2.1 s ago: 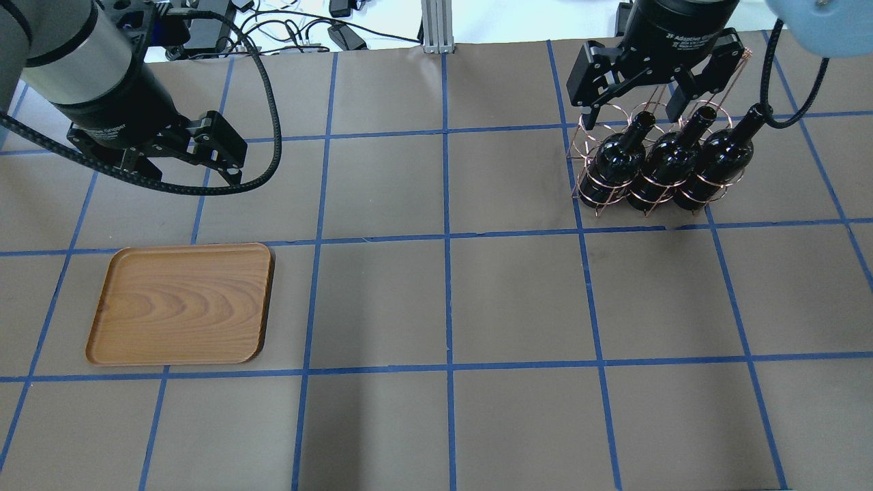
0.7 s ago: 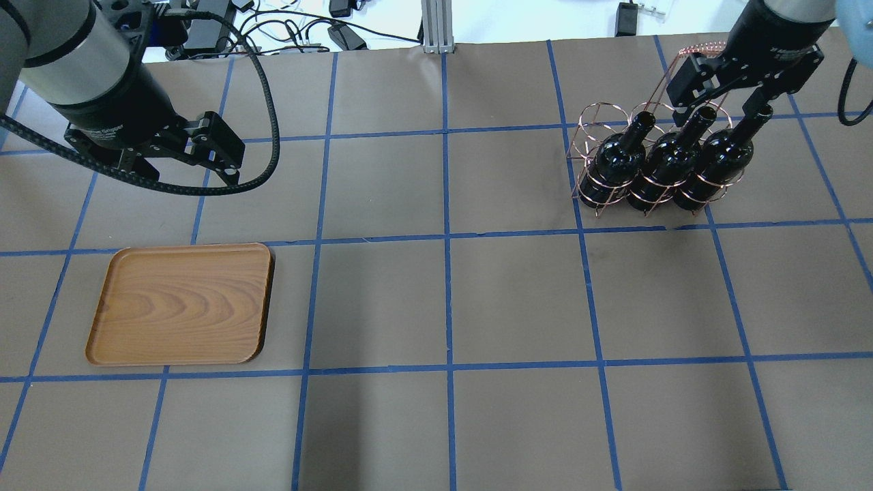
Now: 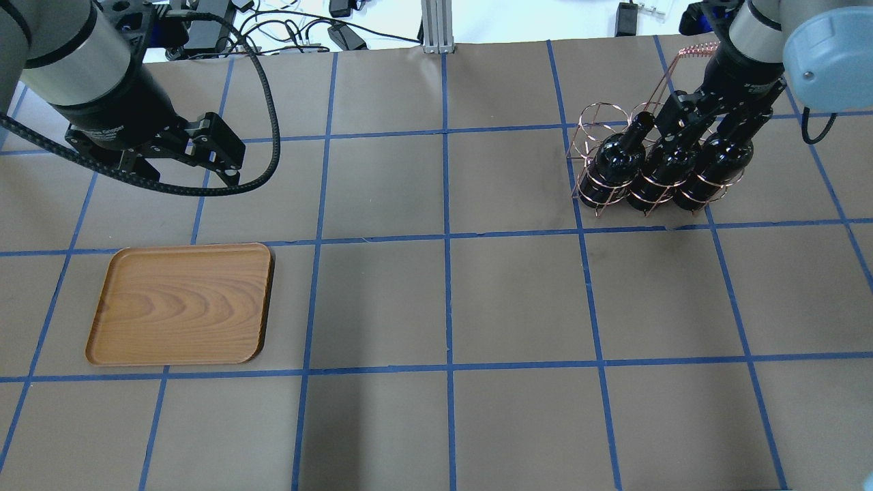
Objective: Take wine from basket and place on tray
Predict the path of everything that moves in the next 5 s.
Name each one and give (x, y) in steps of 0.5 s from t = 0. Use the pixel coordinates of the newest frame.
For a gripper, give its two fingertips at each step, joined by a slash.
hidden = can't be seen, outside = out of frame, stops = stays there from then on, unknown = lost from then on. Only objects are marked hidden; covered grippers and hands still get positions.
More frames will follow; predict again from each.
dark wine bottle: (670, 162) (670, 162) (670, 162) (670, 161) (673, 154) (675, 148) (695, 141) (606, 178) (512, 214) (426, 246) (383, 265)
robot's left gripper: (160, 183)/(233, 182) (159, 182)/(233, 181) (159, 182)/(233, 181) (159, 181)/(232, 181) (159, 182)/(232, 181) (159, 181)/(232, 181) (159, 182)/(233, 181) (148, 179)/(222, 176) (109, 177)/(184, 169) (88, 182)/(164, 171) (89, 184)/(164, 173)
robot's right gripper: (669, 145)/(722, 134) (674, 141)/(726, 133) (673, 136)/(722, 130) (675, 138)/(713, 134) (686, 127)/(706, 125) (700, 103)/(722, 101) (727, 88)/(757, 85) (557, 157)/(587, 158) (401, 221)/(425, 224) (364, 234)/(386, 239) (364, 237)/(385, 242)

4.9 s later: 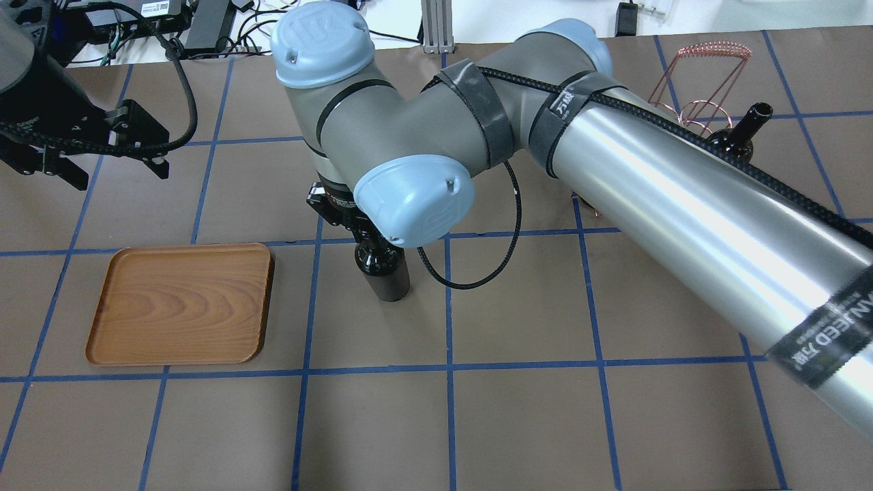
dark wine bottle: (383, 265) (383, 265) (383, 265) (383, 265) (383, 265) (383, 265) (383, 265) (383, 265) (387, 263) (361, 241) (297, 219)
robot's left gripper: (88, 183)/(163, 172) (87, 192)/(163, 181) (98, 192)/(172, 182) (185, 183)/(257, 181) (272, 194)/(340, 202) (326, 208)/(389, 217) (339, 229)/(396, 238) (352, 238)/(388, 243) (363, 238)/(383, 241) (334, 213)/(356, 216) (226, 183)/(248, 185)
robot's right gripper: (364, 236)/(385, 241) (361, 223)/(397, 232) (443, 126)/(510, 131) (587, 103)/(661, 102) (604, 133)/(679, 126) stops

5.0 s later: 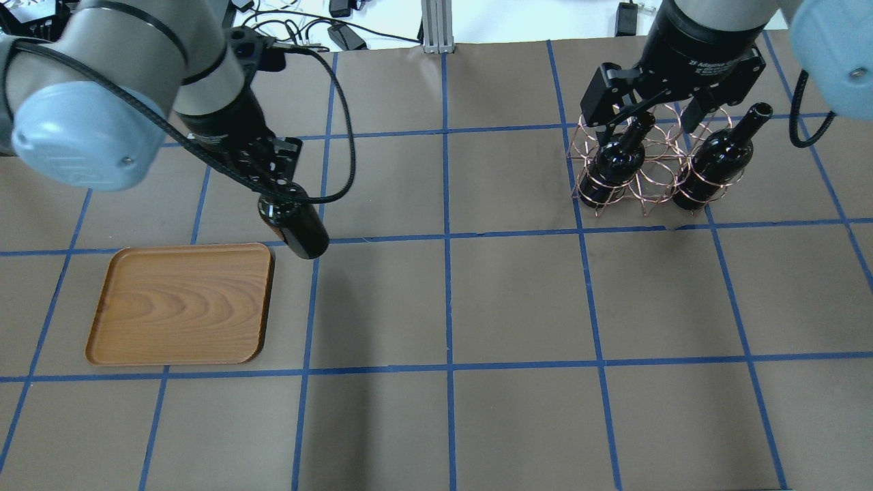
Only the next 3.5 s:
dark wine bottle: (291, 217) (189, 236) (165, 258) (152, 275) (151, 285) stops
robot's left gripper: (216, 183)/(239, 185) (142, 200)/(163, 203) (106, 231)/(126, 233) (101, 245)/(120, 247) (98, 246)/(122, 248) (63, 230)/(123, 233) (88, 202)/(157, 198) (158, 196)/(230, 194)

